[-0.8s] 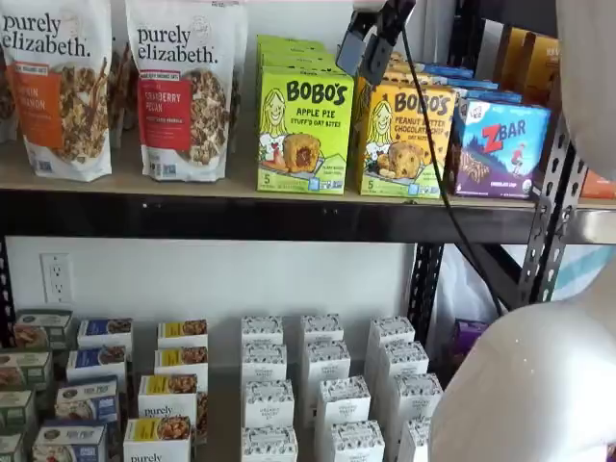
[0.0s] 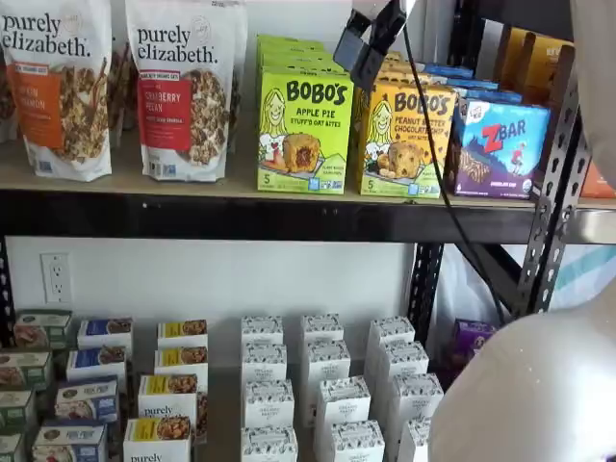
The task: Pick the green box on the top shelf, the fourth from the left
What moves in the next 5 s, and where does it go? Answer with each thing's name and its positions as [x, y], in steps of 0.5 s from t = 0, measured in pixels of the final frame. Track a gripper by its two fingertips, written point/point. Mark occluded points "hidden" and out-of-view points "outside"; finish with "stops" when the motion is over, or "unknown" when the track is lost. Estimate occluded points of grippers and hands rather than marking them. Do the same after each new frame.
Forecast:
white gripper with black fingers: [361, 88]/[341, 66] [350, 86]/[333, 62] [338, 84]/[325, 58] [328, 83]/[318, 55] [324, 83]/[316, 55] [325, 87]/[317, 59] [328, 94]/[319, 66] [329, 102]/[320, 73] [330, 110]/[321, 80] [329, 117]/[322, 89] [327, 118]/[322, 100]

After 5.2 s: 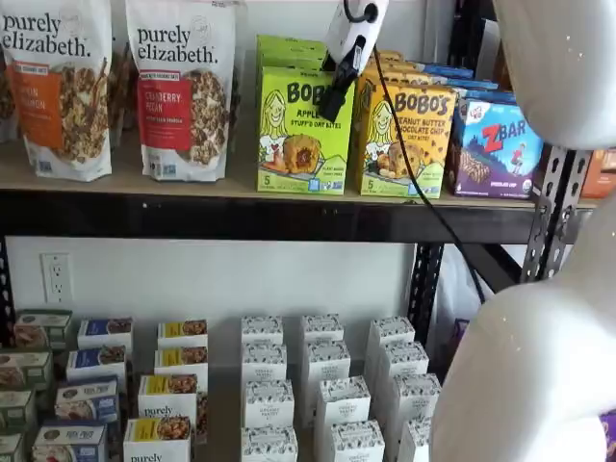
green Bobo's apple pie box: [304, 131] [304, 131] [305, 130] [306, 129] [304, 128] [303, 126] [303, 124] [307, 116] [315, 112] [326, 111] [341, 114]
white gripper with black fingers: [326, 118]/[322, 103] [325, 117]/[323, 110] [325, 117]/[323, 111] [326, 117]/[324, 111] [325, 115]/[323, 109] [324, 114]/[322, 107] [324, 111]/[322, 104] [328, 102]/[326, 96] [337, 94]/[334, 89] [348, 90]/[346, 85] [364, 90]/[360, 85]

